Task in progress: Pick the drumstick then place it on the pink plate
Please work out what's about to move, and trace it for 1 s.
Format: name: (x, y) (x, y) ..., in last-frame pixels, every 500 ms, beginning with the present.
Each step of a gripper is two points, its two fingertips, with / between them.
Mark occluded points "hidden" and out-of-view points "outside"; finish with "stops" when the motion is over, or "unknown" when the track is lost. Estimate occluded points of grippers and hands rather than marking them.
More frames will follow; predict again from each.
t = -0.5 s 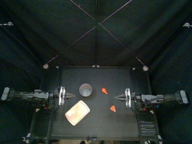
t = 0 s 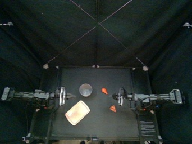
right gripper: (109, 96)/(109, 96) (107, 92)/(107, 97) (108, 91)/(105, 96)

